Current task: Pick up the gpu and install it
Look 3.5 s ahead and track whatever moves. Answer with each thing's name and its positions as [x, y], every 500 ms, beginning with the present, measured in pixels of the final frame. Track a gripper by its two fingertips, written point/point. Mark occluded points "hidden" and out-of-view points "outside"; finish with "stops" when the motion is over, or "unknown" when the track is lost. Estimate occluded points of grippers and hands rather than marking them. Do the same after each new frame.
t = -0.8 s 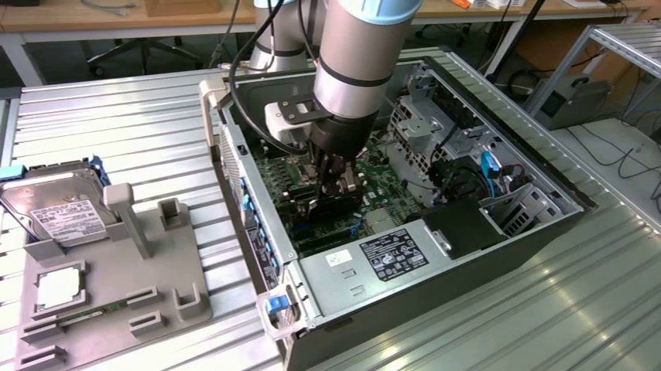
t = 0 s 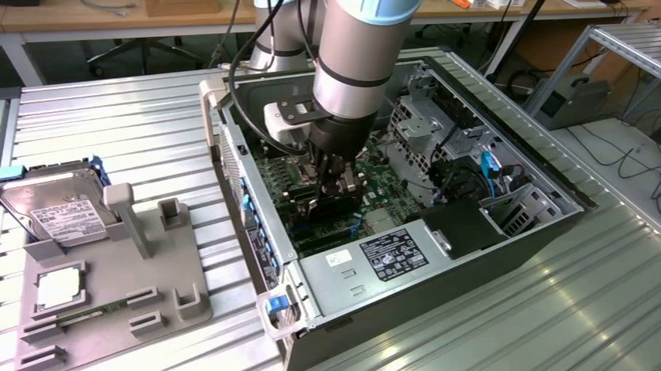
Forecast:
gripper: [322, 195]/[322, 195] [321, 195]/[321, 196] [321, 196]/[321, 196] [322, 189]/[322, 190] [324, 183]/[324, 184] [325, 175]/[325, 175] [327, 166]/[327, 167] [328, 165]/[328, 165]

